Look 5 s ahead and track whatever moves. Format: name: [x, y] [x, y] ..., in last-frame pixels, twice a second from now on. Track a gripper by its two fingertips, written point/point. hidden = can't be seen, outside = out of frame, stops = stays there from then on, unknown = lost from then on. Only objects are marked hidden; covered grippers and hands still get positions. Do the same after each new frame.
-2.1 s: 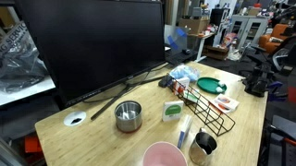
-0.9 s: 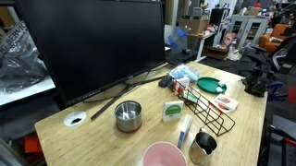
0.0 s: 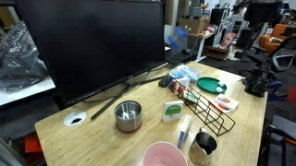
gripper: [247, 50]/[239, 57] [226, 53]/[215, 60] [227, 52]/[215, 59] [220, 54]/[208, 59] [204, 58]/[193, 63] [195, 66]/[186, 72] [192, 67]/[183, 74] [190, 68]/[182, 75] [191, 72]/[189, 78] [188, 75]/[187, 82] [181, 75]/[181, 84]

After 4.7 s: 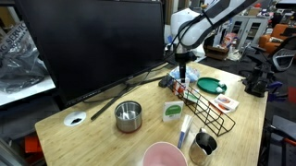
white box with orange circle: [181, 86] [181, 86] [181, 86] [182, 86] [183, 86] [184, 84] [184, 80] [185, 76] [186, 72] [181, 72] [174, 77]
gripper: [184, 74]/[183, 82] [181, 76]/[181, 84] [181, 78]/[181, 85] [182, 82]/[182, 84] [182, 82]/[182, 83] [183, 81]/[183, 82] [184, 77]/[184, 79] [185, 72]/[185, 73] [186, 67]/[186, 69] [182, 66]/[182, 68] [173, 71]/[174, 73]

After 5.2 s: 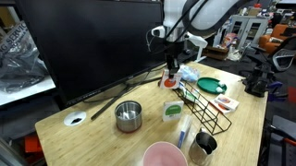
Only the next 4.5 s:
white box with orange circle: [171, 80] [167, 88] [170, 94] [170, 94] [171, 95] [170, 95] stops
gripper: [170, 75]/[170, 76] [166, 83]/[166, 85] [168, 90]/[169, 91] [168, 91]/[169, 92] [169, 91]/[169, 92] [167, 91]/[167, 93] [166, 91]/[167, 94] [165, 87]/[167, 94] [163, 83]/[166, 91] [167, 73]/[170, 81]

